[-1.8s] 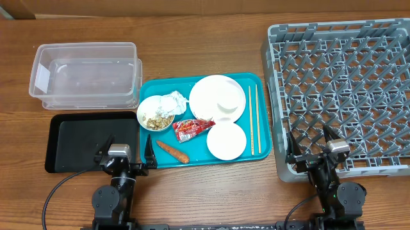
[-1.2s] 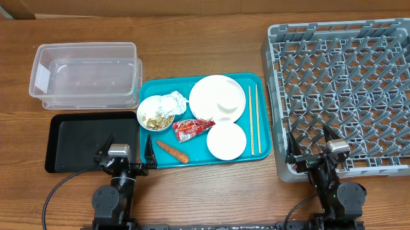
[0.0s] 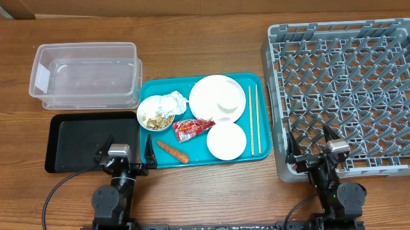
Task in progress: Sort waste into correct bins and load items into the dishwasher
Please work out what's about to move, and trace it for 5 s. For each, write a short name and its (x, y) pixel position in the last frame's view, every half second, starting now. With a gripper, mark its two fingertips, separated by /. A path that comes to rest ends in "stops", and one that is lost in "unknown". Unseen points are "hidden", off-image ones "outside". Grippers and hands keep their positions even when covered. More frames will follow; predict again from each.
crumpled white napkin: (170, 104) (170, 104) (170, 104) (170, 104) (170, 104) (169, 97) (167, 84) (143, 64) (112, 57) (118, 75) (118, 75)
robot's left gripper: (115, 135)/(149, 135) (114, 135)/(148, 135) (114, 137)/(148, 137) (109, 119)/(146, 117) (131, 93)/(164, 92) (152, 111)/(175, 109) (165, 110)/(165, 110) (143, 61)/(143, 61) (95, 62)/(111, 57) (178, 86)/(200, 95) (193, 110)/(212, 124)
robot's right gripper: (290, 132)/(324, 126) (290, 132)/(324, 126) (294, 131)/(328, 127) (306, 109)/(344, 108) stops

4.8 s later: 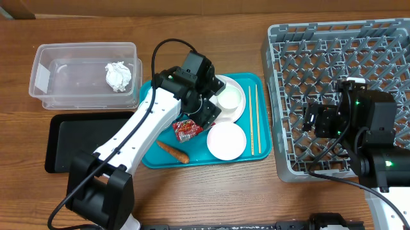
red snack wrapper: (192, 129) (192, 129) (192, 129) (188, 130) (183, 130) (126, 84) (107, 81) (94, 88) stops
white cup: (228, 99) (228, 99) (228, 99) (228, 99) (228, 99) (228, 99) (228, 99) (228, 99) (228, 99) (236, 90) (246, 79)
robot's left gripper: (194, 105)/(213, 120) (193, 113)/(210, 126) (198, 113)/(213, 125) (207, 121)/(209, 122) (200, 108)/(200, 108) (130, 46)/(130, 46) (98, 50)/(118, 48) (193, 54)/(210, 59) (220, 87)/(232, 91) (221, 91)/(222, 91) (219, 50)/(219, 50)
robot's right gripper: (304, 107)/(340, 109) (304, 107)/(340, 109) (304, 107)/(340, 109) (304, 108)/(340, 109) (304, 108)/(340, 109) (304, 108)/(340, 109) (304, 108)/(340, 109) (304, 108)/(340, 109) (304, 108)/(340, 109) (304, 108)/(340, 109) (310, 73)/(345, 74)

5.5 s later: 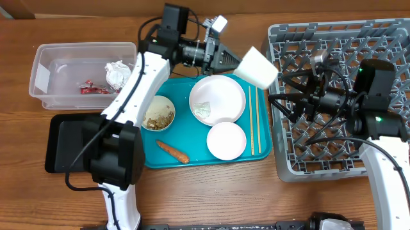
white cup: (256, 68) (266, 72) (268, 72) (266, 71) (281, 67) (379, 56) (389, 89) (398, 121) (398, 128) (395, 128) (393, 128)
robot's left gripper: (244, 63)/(244, 63) (258, 68)/(258, 68) (258, 69)/(258, 69) (258, 70)/(259, 67) (238, 75)/(243, 73) (153, 67)/(165, 65) (141, 66)/(155, 65) (141, 66)/(155, 65) (141, 66)/(155, 65) (142, 68)/(161, 66) (189, 105)/(204, 107)
robot's right gripper: (269, 98)/(282, 77) (270, 100)/(280, 79) (271, 93)/(280, 75) (272, 90)/(280, 75) (283, 82)/(297, 77) (371, 67)/(391, 78) outside (404, 120)/outside (399, 111)/outside (343, 76)/(364, 94) (305, 88)/(335, 97)

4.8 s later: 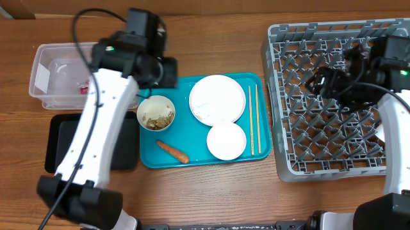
small pale pink bowl: (226, 141) (226, 141) (226, 141) (226, 141) (228, 141) (243, 83) (336, 27) hidden hidden hidden hidden
robot's left gripper: (164, 84)/(182, 83) (197, 113)/(210, 116) (128, 91)/(150, 86) (101, 93)/(123, 83) (102, 93)/(123, 83) (102, 93)/(123, 82) (101, 90)/(122, 79) stops
robot's right gripper: (306, 87)/(335, 96) (295, 90)/(325, 96) (246, 114)/(275, 106) (236, 141)/(257, 134) (244, 140)/(245, 140) (269, 75)/(269, 75) outside outside outside (363, 73)/(396, 75) (331, 63)/(370, 65)

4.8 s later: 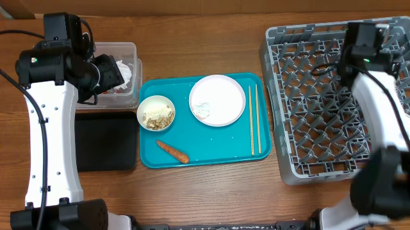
small white tissue wad: (202, 110) (202, 110) (202, 110) (202, 110) (202, 110) (170, 101) (138, 93) (112, 86) stops
robot's left gripper: (99, 88)/(121, 78) (111, 87)/(133, 78) (176, 89)/(198, 92) (199, 106)/(216, 113) (204, 113)/(205, 113) (183, 76)/(183, 77) (102, 64)/(111, 61) (106, 68)/(117, 63) (113, 85)/(125, 81) stops
robot's right gripper: (359, 61)/(397, 65) (276, 88)/(307, 84) (268, 100)/(300, 97) (274, 99)/(306, 97) (274, 98)/(306, 97) (274, 98)/(306, 97) (271, 97)/(303, 95) (249, 87)/(278, 83) (232, 102)/(256, 99) (231, 107)/(250, 108) (235, 112)/(245, 114)

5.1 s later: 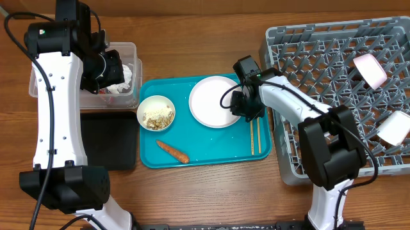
large pale pink plate: (217, 102) (213, 107) (233, 66) (343, 30) (376, 34) (351, 51) (340, 50) stops
robot's right gripper: (237, 113)/(244, 114) (242, 113)/(242, 113) (268, 66)/(268, 66) (389, 21)/(389, 21) (381, 55)/(381, 55) (349, 60)/(355, 61) (307, 64)/(340, 63) (257, 88)/(284, 87) (236, 110)/(259, 109) (236, 122)/(259, 122) (238, 128)/(257, 129)

